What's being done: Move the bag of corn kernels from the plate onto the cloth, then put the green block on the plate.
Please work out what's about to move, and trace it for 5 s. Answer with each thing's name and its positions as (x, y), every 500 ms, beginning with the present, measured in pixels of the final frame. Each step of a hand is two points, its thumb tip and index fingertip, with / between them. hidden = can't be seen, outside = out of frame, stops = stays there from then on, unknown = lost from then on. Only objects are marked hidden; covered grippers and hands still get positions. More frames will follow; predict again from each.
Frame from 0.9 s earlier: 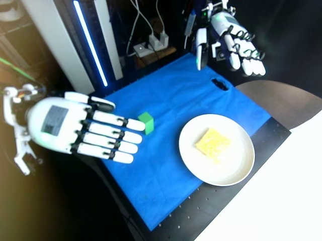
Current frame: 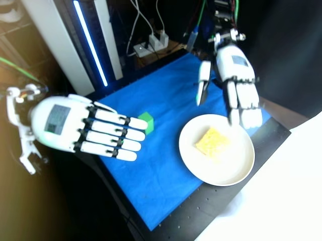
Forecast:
bag of yellow corn kernels: (213, 144) (212, 143) (207, 127) (194, 106) (176, 95) stops
left robot hand: (117, 113)/(147, 126) (119, 113)/(148, 122) (119, 112)/(148, 121) (119, 108)/(149, 118) (120, 105)/(150, 117) (135, 108)/(168, 116) (139, 118)/(169, 129) (155, 119)/(183, 126) (171, 120)/(198, 122) (186, 129)/(212, 131) (194, 143)/(220, 153)
right robot hand: (198, 104)/(234, 125) (194, 125)/(220, 153) (197, 122)/(214, 141) (189, 100)/(201, 114) (175, 85)/(191, 102) (178, 67)/(215, 87) (193, 66)/(229, 80) (194, 66)/(230, 80) (196, 66)/(232, 79) stops

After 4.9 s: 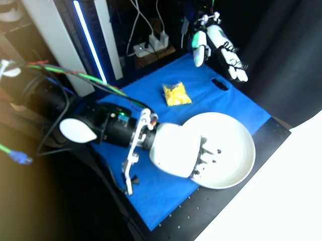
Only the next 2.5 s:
white round plate: (217, 150) (213, 147) stops
left robot hand: (194, 143)/(219, 152) (193, 144)/(222, 155) (189, 138)/(223, 150) (151, 128)/(186, 111) (112, 117)/(149, 73) (82, 109)/(119, 42)
right robot hand: (198, 66)/(234, 78) (198, 67)/(234, 78) (199, 67)/(235, 78) (202, 59)/(242, 64) (206, 50)/(249, 51) (209, 44)/(255, 40)

